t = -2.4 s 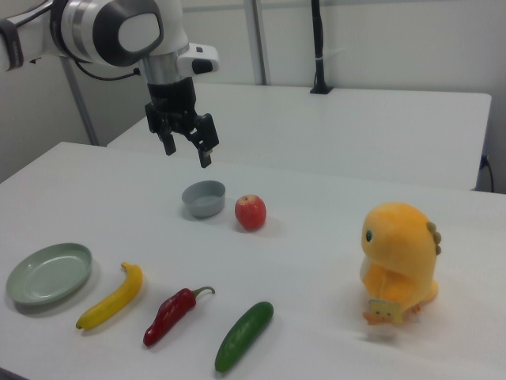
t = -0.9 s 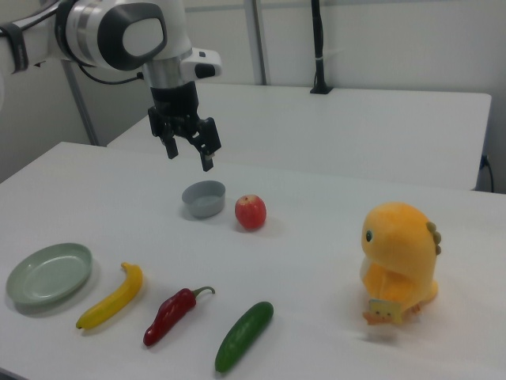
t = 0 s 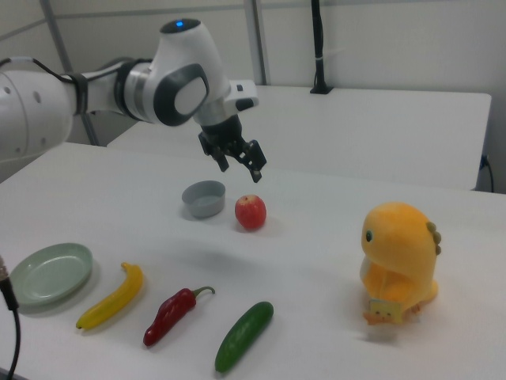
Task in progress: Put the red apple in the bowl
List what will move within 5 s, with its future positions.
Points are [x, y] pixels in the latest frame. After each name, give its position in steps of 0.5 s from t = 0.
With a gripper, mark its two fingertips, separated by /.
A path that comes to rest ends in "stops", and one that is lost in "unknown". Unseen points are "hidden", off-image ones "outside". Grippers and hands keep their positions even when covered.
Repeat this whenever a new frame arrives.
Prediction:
red apple: [251, 212] [251, 212] [251, 212] [251, 212] [251, 212] [249, 211] [247, 210] [246, 204] [244, 194] [242, 184] [227, 180]
gripper: [258, 180]/[228, 170] [264, 188]/[236, 177] [268, 194]/[241, 182] [268, 204]/[241, 192] [261, 211]/[234, 199] [260, 211]/[234, 200] [258, 210]/[236, 202] [258, 210]/[237, 202] [261, 198]/[239, 191] [256, 186]/[234, 178] [229, 179]/[207, 172]

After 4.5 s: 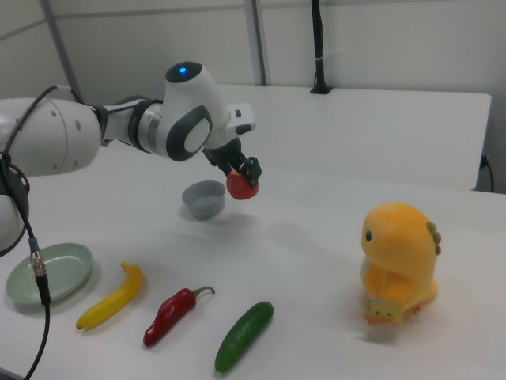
red apple: [242, 183] [226, 180] [209, 177] [196, 175] [198, 177] [201, 180] [201, 184] [200, 189] [199, 195] stops
gripper: [255, 185]/[233, 177] [226, 179]/[205, 171] [215, 180]/[193, 173] [205, 179]/[184, 171] [207, 182]/[187, 174] [210, 183]/[190, 175] [213, 180]/[193, 172] [215, 180]/[190, 170] [216, 177]/[190, 167] [207, 157]/[180, 146] [173, 160]/[145, 149]

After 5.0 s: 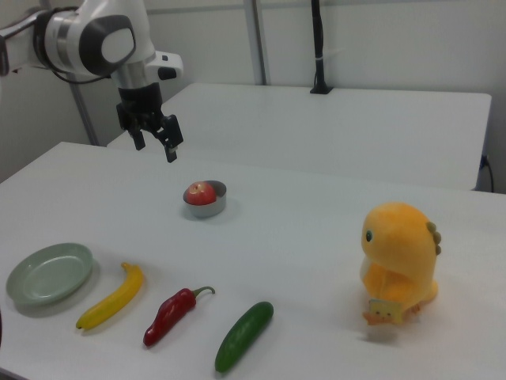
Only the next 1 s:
gripper: [173, 160]/[144, 149] [150, 163]/[121, 152] [150, 150]/[116, 141]

